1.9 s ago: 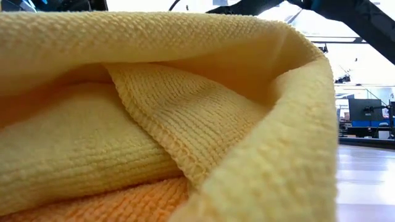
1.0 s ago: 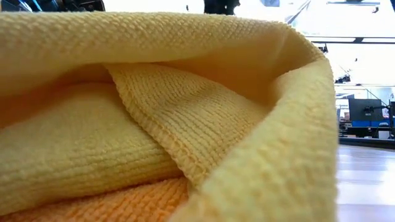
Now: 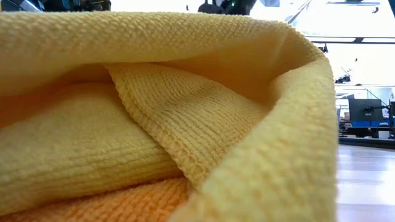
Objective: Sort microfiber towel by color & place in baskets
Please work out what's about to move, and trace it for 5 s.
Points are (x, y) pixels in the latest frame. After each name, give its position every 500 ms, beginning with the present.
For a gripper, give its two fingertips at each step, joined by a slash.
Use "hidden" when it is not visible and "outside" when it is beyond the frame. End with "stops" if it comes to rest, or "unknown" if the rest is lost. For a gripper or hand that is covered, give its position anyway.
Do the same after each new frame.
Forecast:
right gripper: (213, 68)/(235, 68) (218, 86)/(239, 86) (230, 99)/(247, 99) (235, 100)/(248, 100) (240, 92)/(254, 92) (245, 83)/(260, 83) (245, 78)/(262, 78) (240, 90)/(255, 90) (253, 79)/(258, 79) (267, 30)/(272, 30) (277, 7)/(281, 8)

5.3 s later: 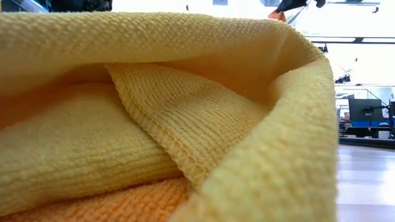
left gripper: (99, 62)/(123, 62) (99, 62)/(123, 62) (99, 62)/(123, 62) (99, 62)/(123, 62) (99, 62)/(123, 62) (99, 62)/(123, 62) (99, 62)/(123, 62) (99, 62)/(123, 62) (99, 62)/(124, 62) (97, 62)/(122, 62) (75, 65)/(102, 65)
right gripper: (276, 10)/(280, 12) (278, 30)/(282, 32) (280, 50)/(285, 51) (281, 61)/(291, 64) (279, 55)/(299, 63) (279, 60)/(301, 68) (281, 70)/(302, 76) (285, 84)/(304, 89) (291, 99)/(309, 102) (293, 95)/(312, 99) (295, 77)/(315, 84)

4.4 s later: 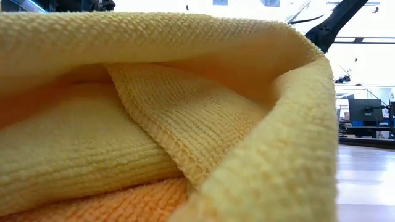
left gripper: (102, 62)/(127, 62) (79, 64)/(106, 64) (57, 66)/(86, 66) (43, 68)/(74, 68) outside outside outside outside (159, 70)/(191, 63) (120, 78)/(160, 72) (80, 86)/(130, 80)
right gripper: (293, 99)/(312, 102) (294, 81)/(314, 87) (296, 63)/(316, 72) (298, 52)/(318, 62) (304, 52)/(318, 60) (307, 54)/(320, 60) (302, 50)/(317, 58) (297, 46)/(314, 55) (293, 43)/(312, 52) stops

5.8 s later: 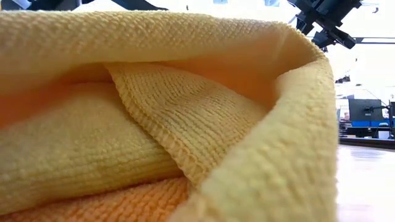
left gripper: (173, 80)/(197, 74) (177, 86)/(200, 80) (181, 91)/(203, 85) (171, 88)/(190, 82) (156, 83)/(174, 77) (142, 78)/(158, 72) (122, 67)/(136, 67) (107, 60)/(118, 63) (104, 60)/(115, 62) (108, 61)/(119, 64) (111, 63)/(123, 65)
right gripper: (293, 42)/(310, 51) (291, 45)/(311, 55) (289, 49)/(312, 60) (288, 49)/(309, 58) (286, 47)/(306, 56) (284, 46)/(303, 53) (249, 63)/(269, 67) (222, 84)/(242, 85) (212, 84)/(230, 85) (207, 70)/(223, 72) (201, 55)/(216, 59)

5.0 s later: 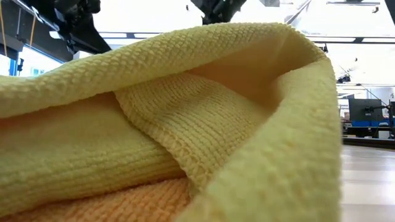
left gripper: (111, 63)/(123, 65) (120, 49)/(130, 49) (120, 51)/(131, 51) (120, 53)/(131, 53) (120, 55)/(132, 55) (120, 57)/(132, 57) (120, 57)/(132, 57) (120, 57)/(132, 57) (116, 62)/(128, 62) (112, 63)/(124, 63) (117, 59)/(129, 59)
right gripper: (201, 55)/(216, 59) (210, 71)/(228, 71) (213, 99)/(231, 99) (211, 101)/(228, 101) (209, 103)/(225, 103) (210, 105)/(225, 105) (225, 105)/(241, 105) (230, 103)/(245, 103) (225, 99)/(241, 99) (219, 74)/(238, 74) (253, 80)/(272, 80)

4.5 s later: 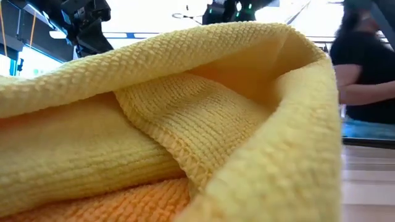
light orange microfiber towel: hidden hidden hidden hidden hidden (118, 71) (164, 65) (205, 57) (215, 55) hidden (305, 77)
left gripper: (112, 63)/(124, 63) (117, 59)/(129, 59) (74, 82)/(91, 81) (30, 105)/(52, 102) (44, 90)/(63, 87) (97, 51)/(106, 48) (161, 30)/(166, 26) (201, 21)/(207, 16) (211, 18)/(216, 11) (209, 30)/(215, 26) (179, 48)/(190, 45)
right gripper: (219, 74)/(238, 74) (253, 80)/(272, 80) (277, 72)/(293, 75) (302, 65)/(314, 69) (302, 53)/(314, 59) (287, 39)/(301, 47) (258, 22)/(271, 28) (223, 20)/(233, 27) (220, 24)/(227, 28) (260, 40)/(265, 42) (304, 52)/(310, 52)

